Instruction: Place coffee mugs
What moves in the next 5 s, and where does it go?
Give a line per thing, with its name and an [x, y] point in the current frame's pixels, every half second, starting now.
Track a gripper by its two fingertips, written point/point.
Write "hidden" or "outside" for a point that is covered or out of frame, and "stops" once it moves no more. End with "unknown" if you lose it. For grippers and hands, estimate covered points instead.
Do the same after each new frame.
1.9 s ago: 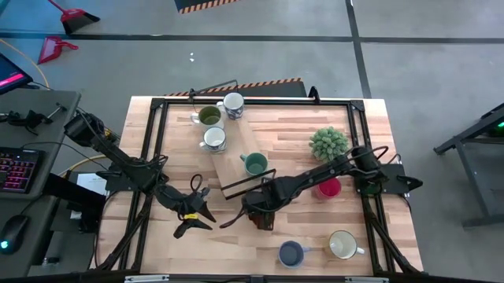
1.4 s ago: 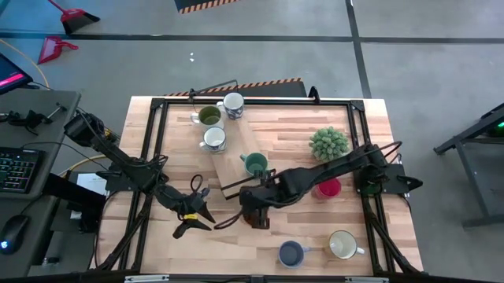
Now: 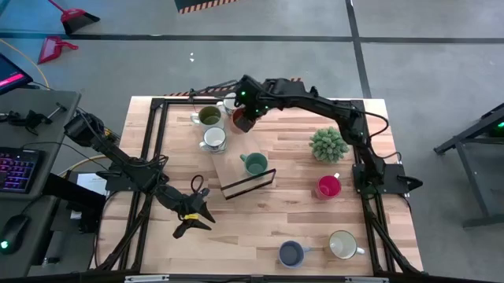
orange mug: [243, 121] [242, 124] [241, 127] [240, 130] stops
robot's right gripper: [245, 114]/[245, 114] [244, 123]/[244, 123] [242, 124]/[242, 124] [243, 124]/[243, 124] [241, 126]/[243, 124] [241, 123]/[244, 119] [240, 124]/[244, 116] [256, 134]/[259, 127] [254, 158]/[256, 151] [252, 162]/[254, 155] [248, 161]/[249, 157]

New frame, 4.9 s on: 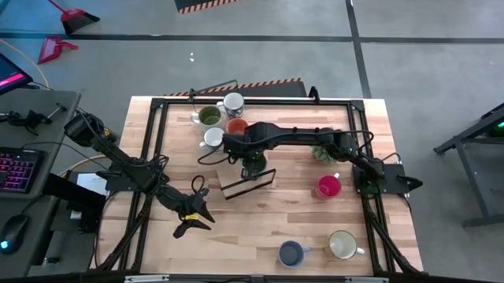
teal mug: [254, 164] [251, 156] [250, 152] stops
robot's left gripper: [214, 223]/[211, 229] [214, 223]/[211, 229] [213, 223]/[210, 229] [213, 223]/[210, 229] [213, 223]/[210, 229] [213, 223]/[210, 229] [213, 223]/[210, 229] [213, 222]/[211, 228] [218, 214]/[216, 220] [216, 217]/[214, 223] [215, 218]/[214, 224]
robot's right gripper: [250, 162]/[250, 158] [248, 154]/[249, 150] [246, 149]/[247, 145] [247, 153]/[248, 149] [256, 147]/[257, 143] [289, 135]/[290, 130] [307, 147]/[308, 143] [308, 162]/[309, 158] [309, 179]/[308, 175] stops

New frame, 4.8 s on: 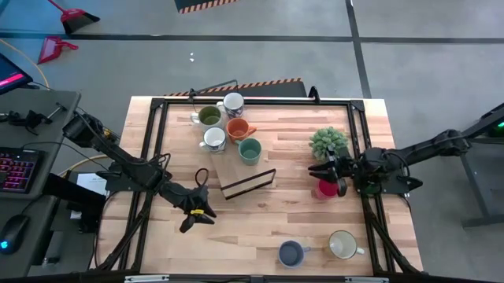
red mug with white handle: [328, 187] [328, 187] [328, 187] [327, 187] [322, 186] [317, 186] [313, 185] [285, 164] [271, 155] [265, 157] [266, 158]
robot's right gripper: [309, 173]/[308, 170] [316, 179]/[316, 175] [323, 177]/[324, 173] [323, 179]/[324, 175] [322, 181]/[322, 177] [320, 181]/[320, 180] [310, 176]/[311, 176] [289, 151]/[289, 151] [265, 143]/[265, 143] [261, 148]/[261, 148] [262, 150]/[262, 150]

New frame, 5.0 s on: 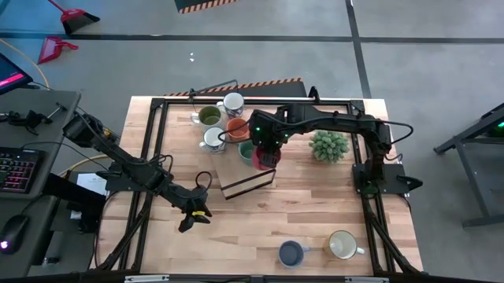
red mug with white handle: [266, 158] [267, 160] [265, 162] [263, 164] [261, 164] [259, 167] [257, 169] [257, 171] [255, 169] stops
robot's right gripper: [262, 150]/[262, 150] [263, 152]/[263, 152] [262, 156]/[262, 156] [261, 158]/[261, 158] [260, 160]/[260, 160] [260, 163]/[260, 163] [260, 166]/[260, 166] [259, 166]/[259, 166] [257, 163]/[257, 163] stops

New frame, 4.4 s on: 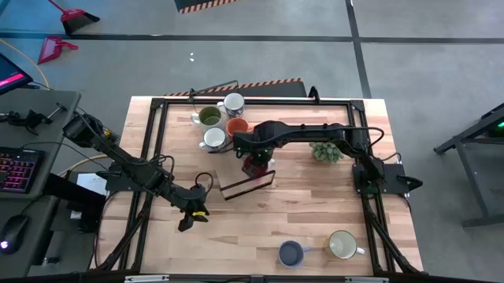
robot's right gripper: [259, 162]/[259, 162] [259, 161]/[259, 161] [259, 162]/[259, 162] [258, 164]/[261, 161] [258, 164]/[261, 161] [257, 166]/[260, 163] [255, 169]/[261, 163] [254, 162]/[261, 155] [242, 166]/[249, 159] [235, 170]/[239, 165] [233, 174]/[237, 169]

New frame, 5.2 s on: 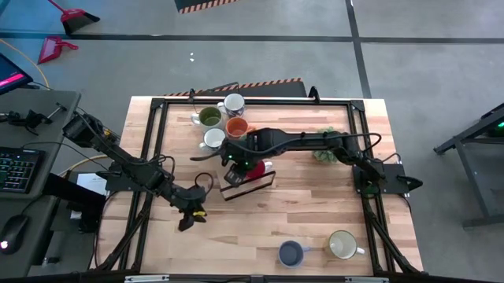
robot's left gripper: [206, 216]/[205, 221] [188, 236]/[185, 239] [161, 217]/[160, 218] [174, 202]/[174, 202] [175, 201]/[174, 202] [175, 201]/[174, 202] [175, 201]/[174, 202] [175, 201]/[174, 202] [175, 202]/[175, 203] [180, 196]/[180, 196] [180, 195]/[180, 195]
robot's right gripper: [236, 172]/[240, 167] [229, 171]/[233, 166] [228, 171]/[232, 166] [229, 168]/[233, 164] [231, 177]/[234, 173] [235, 176]/[236, 174] [231, 175]/[232, 173] [246, 148]/[248, 146] [276, 159]/[277, 157] [311, 186]/[312, 184] [340, 214]/[341, 212]

